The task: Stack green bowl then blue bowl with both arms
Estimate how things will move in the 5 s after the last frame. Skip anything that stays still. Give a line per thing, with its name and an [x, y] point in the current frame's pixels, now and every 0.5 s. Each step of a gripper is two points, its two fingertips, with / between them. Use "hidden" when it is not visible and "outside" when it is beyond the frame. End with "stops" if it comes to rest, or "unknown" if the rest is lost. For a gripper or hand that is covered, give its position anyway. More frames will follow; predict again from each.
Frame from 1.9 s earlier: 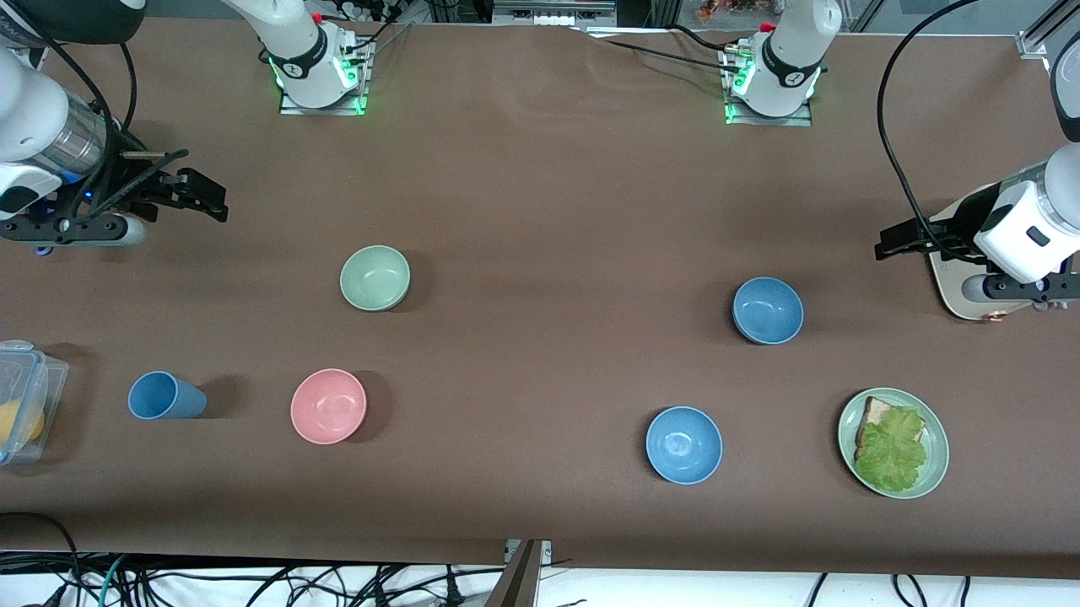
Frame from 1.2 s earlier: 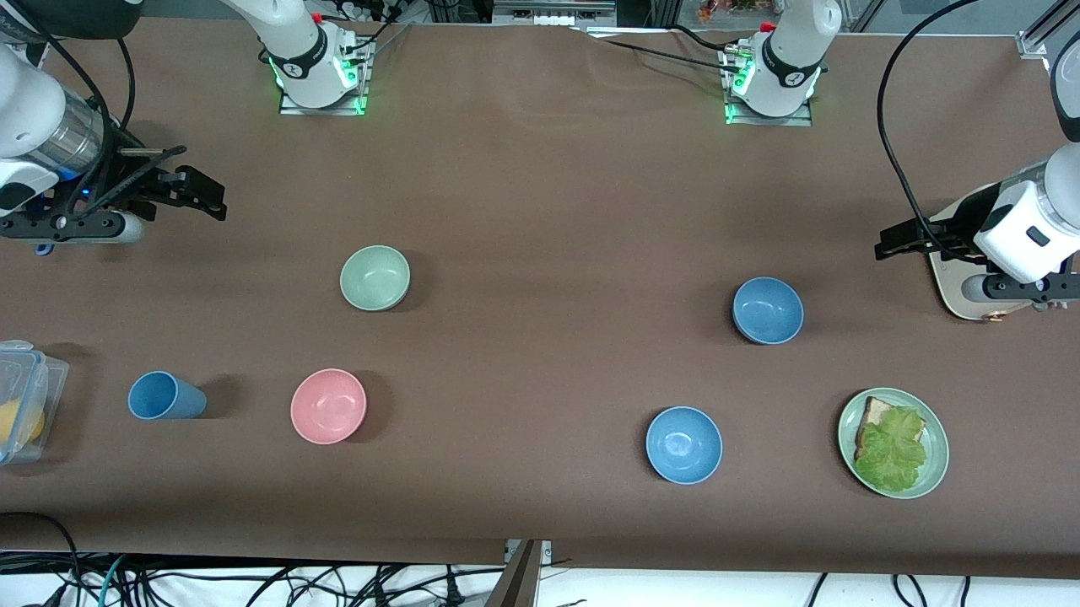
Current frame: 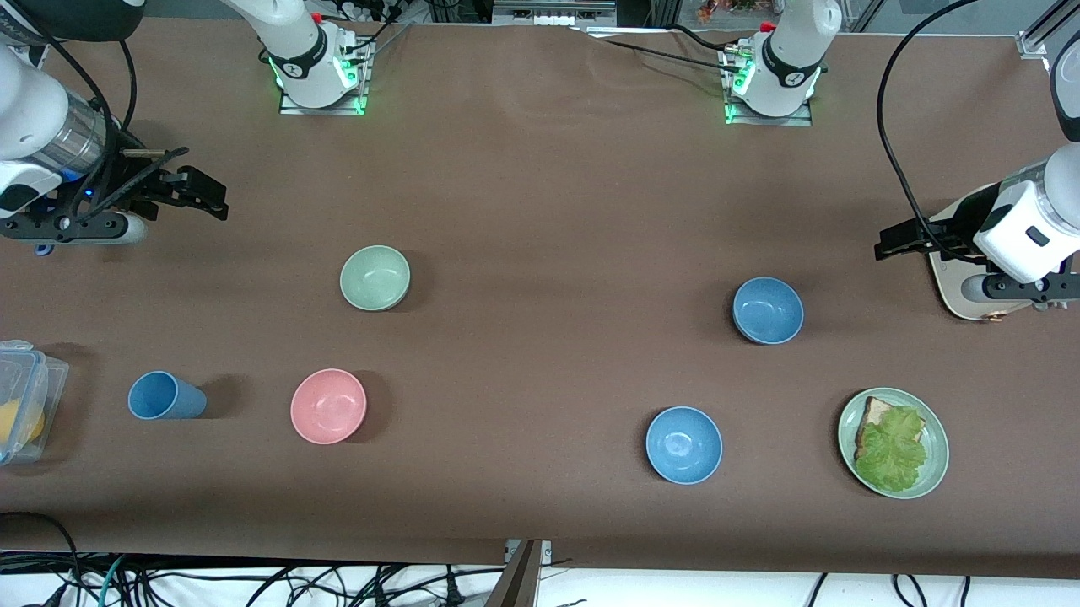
green bowl: [375, 278] [375, 278] [375, 278] [375, 278] [375, 278] [375, 278] [375, 278] [381, 278] [411, 278] [457, 281] [506, 285]
robot's right gripper: [159, 214]/[222, 214] [162, 214]/[225, 214] [164, 214]/[227, 214] [168, 214]/[230, 213] [229, 244]/[283, 243] [308, 270]/[353, 269] [332, 280]/[373, 279] [349, 282]/[365, 282] [370, 280]/[372, 280] [459, 275]/[461, 276] [533, 277]/[535, 278]

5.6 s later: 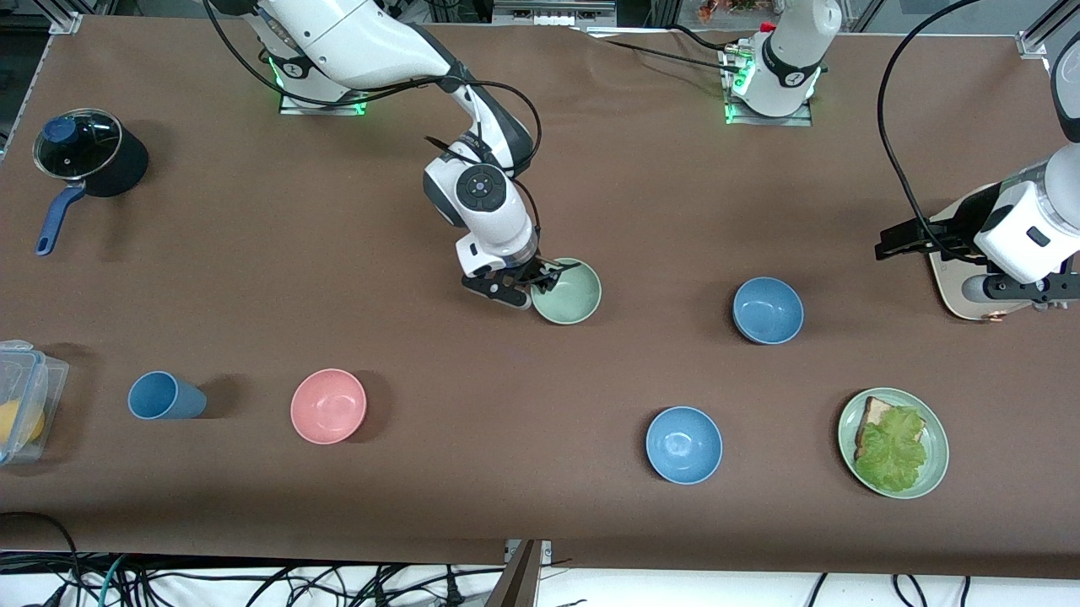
blue bowl: [768, 310] [768, 310] [768, 310] [768, 310] [768, 310] [768, 310] [768, 310] [767, 310] [766, 309] [710, 310] [620, 295]
robot's left gripper: [878, 254]/[939, 254] [877, 254]/[937, 254] [871, 255]/[931, 256] [845, 276]/[901, 276] [792, 312]/[841, 315] [789, 317]/[834, 321] [780, 311]/[819, 320] [784, 310]/[804, 315] [792, 315]/[794, 315] [751, 327]/[753, 327] [642, 300]/[644, 300]
robot's right gripper: [526, 283]/[542, 289] [407, 301]/[456, 313] [286, 299]/[336, 307] [215, 247]/[271, 254] [182, 226]/[240, 232] [163, 221]/[222, 225] [148, 219]/[210, 222] [129, 219]/[190, 225] stops

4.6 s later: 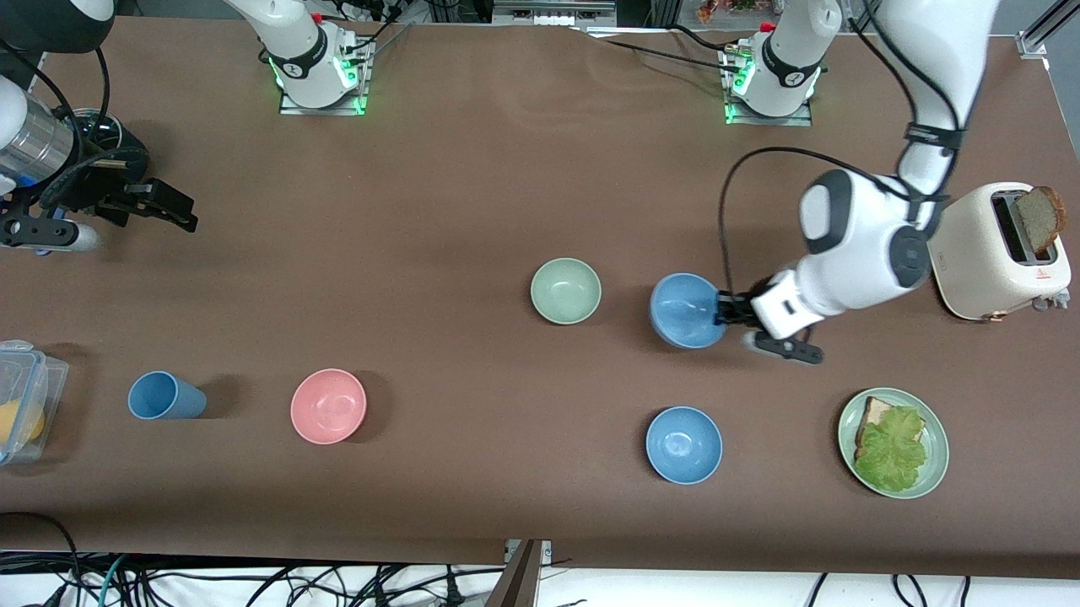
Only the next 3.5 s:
blue bowl: [687, 310] [602, 290] [572, 281] stops
robot's left gripper: [716, 320]/[718, 321] [623, 293]/[625, 293] [601, 282]/[603, 282] [589, 276]/[597, 276] [586, 288]/[617, 288] [666, 316]/[720, 316] [802, 317]/[860, 314] [879, 277]/[937, 268]

